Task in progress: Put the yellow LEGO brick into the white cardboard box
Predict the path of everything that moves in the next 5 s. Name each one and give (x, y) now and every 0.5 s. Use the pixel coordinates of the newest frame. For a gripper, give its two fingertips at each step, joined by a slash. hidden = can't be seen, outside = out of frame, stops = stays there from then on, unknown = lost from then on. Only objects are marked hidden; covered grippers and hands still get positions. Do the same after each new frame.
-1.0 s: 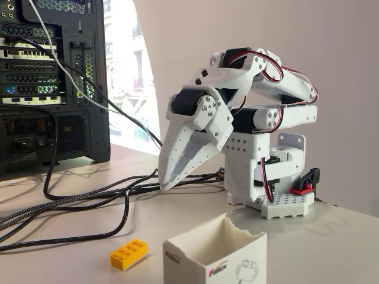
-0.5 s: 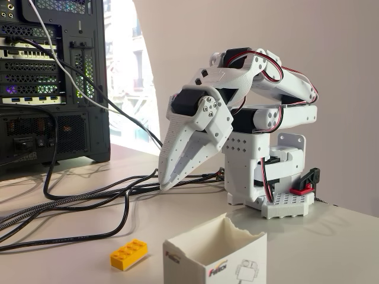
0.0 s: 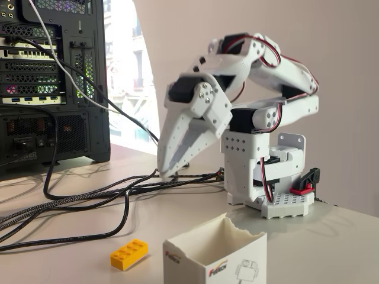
yellow LEGO brick: (129, 254) (129, 254) (129, 254) (129, 254) (129, 254) (129, 255) (131, 257) (131, 258) (131, 258) (126, 245) (116, 222)
gripper: (162, 173)/(162, 173) (149, 179)/(148, 179) (144, 216)/(124, 208) (143, 240)/(100, 221) (153, 258)/(109, 239) (158, 264)/(129, 251) (158, 264)/(136, 254) (149, 259)/(131, 249) (136, 266)/(117, 252) (136, 273)/(127, 265) (130, 258)/(119, 252)

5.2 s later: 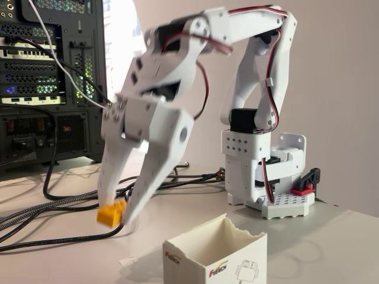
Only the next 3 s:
yellow LEGO brick: (112, 213) (161, 209) (211, 205) hidden hidden hidden hidden
gripper: (122, 225)/(108, 218) (190, 214)/(167, 207) (238, 219)/(213, 214) (219, 213)/(191, 206) (203, 207)/(195, 204) (151, 188)/(151, 188) (152, 189)/(152, 189)

